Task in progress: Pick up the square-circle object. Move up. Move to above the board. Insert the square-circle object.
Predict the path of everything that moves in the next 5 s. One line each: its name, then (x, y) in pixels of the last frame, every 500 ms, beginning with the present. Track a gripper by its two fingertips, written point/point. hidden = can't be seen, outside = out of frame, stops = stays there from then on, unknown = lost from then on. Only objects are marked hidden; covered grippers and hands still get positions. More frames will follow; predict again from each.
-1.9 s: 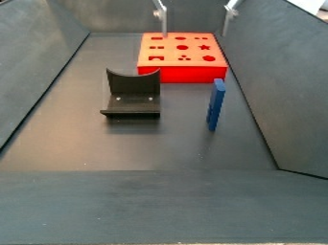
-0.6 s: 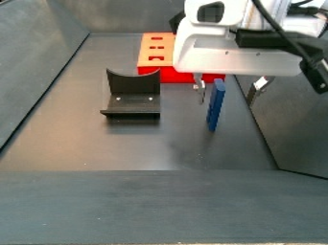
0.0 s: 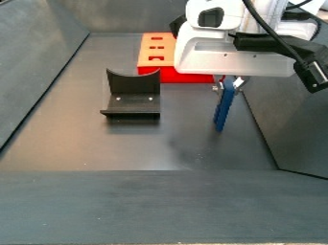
blue square-circle object: (224, 105) (223, 103) (226, 89) (228, 75) (231, 61) hidden hidden hidden hidden hidden hidden
gripper: (214, 102)/(232, 103) (213, 100)/(231, 100) (213, 97)/(231, 97) (216, 82)/(235, 83) (219, 60)/(238, 61) (224, 21)/(245, 22) outside outside outside outside outside

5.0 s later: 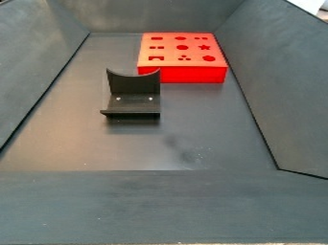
blue square-circle object: hidden hidden hidden hidden (184, 2) (191, 4) (198, 6) (202, 8) (200, 13) (200, 17) (203, 21)
gripper: outside outside outside outside outside outside outside (203, 2)/(206, 5) (201, 8)/(203, 12) (201, 14)/(203, 18) (204, 17)/(206, 21)

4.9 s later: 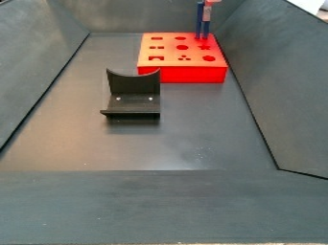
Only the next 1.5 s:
blue square-circle object: (203, 20) (203, 25) (203, 30) (202, 36)
gripper: (204, 16)/(206, 20) (204, 17)/(206, 22) (204, 26)/(206, 31) (204, 31)/(205, 37)

